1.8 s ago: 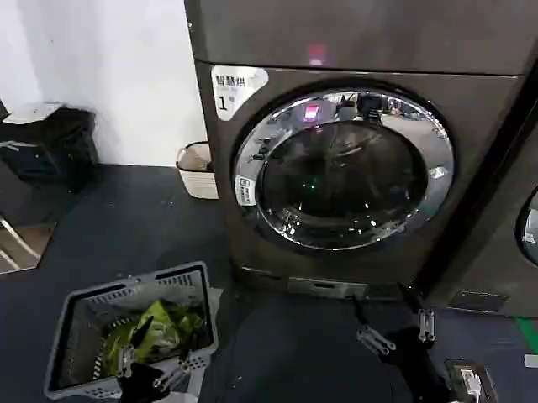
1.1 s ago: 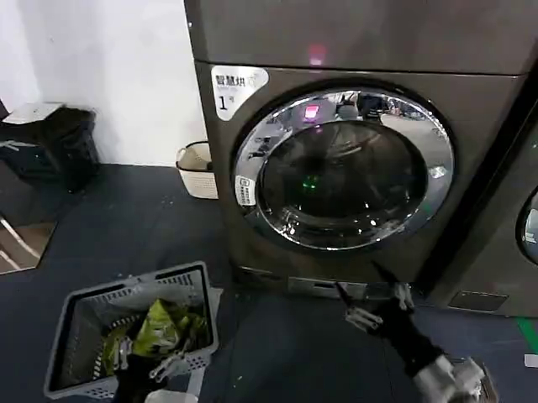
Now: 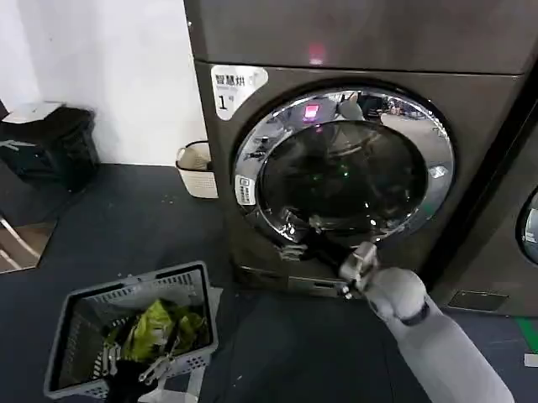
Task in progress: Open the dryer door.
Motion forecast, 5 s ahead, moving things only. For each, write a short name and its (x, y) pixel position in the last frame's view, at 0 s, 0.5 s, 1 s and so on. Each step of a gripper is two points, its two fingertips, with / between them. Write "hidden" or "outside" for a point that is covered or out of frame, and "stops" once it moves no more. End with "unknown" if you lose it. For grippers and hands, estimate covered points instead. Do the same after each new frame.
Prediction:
round chrome-rimmed glass dryer door: (343, 170) (343, 171) (343, 172) (344, 181) (348, 204) (363, 225) (376, 240) (380, 244) (381, 244) stops
left gripper: (133, 317)/(178, 322) (129, 312)/(172, 318) (124, 307)/(167, 313) (117, 291)/(157, 296) (111, 260)/(148, 264) (135, 235)/(168, 240) (163, 214)/(192, 222) (196, 205)/(221, 218) (242, 209)/(265, 231) (279, 224)/(299, 252) (308, 250)/(326, 282)
right gripper: (255, 228)/(286, 208) (246, 224)/(274, 200) (237, 219)/(263, 193) (236, 241)/(258, 206) (253, 302)/(269, 251) (296, 361)/(303, 295) (327, 390)/(327, 312) (355, 361)/(357, 299) (414, 305)/(434, 259) (493, 263)/(516, 231) outside

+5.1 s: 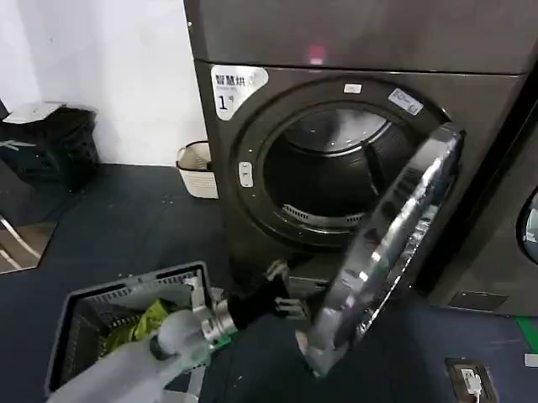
round chrome-rimmed glass dryer door: (385, 247) (431, 271) (466, 280) (494, 279) (511, 277) (515, 274) (519, 271) stops
left gripper: (313, 255)/(331, 288) (345, 275)/(365, 313) (385, 289)/(408, 332) (429, 285)/(456, 327) (456, 273)/(488, 312) (458, 257)/(491, 294) (460, 241)/(494, 275) (448, 231)/(490, 264) (366, 242)/(400, 277) (286, 265)/(305, 300) (217, 264)/(222, 303)

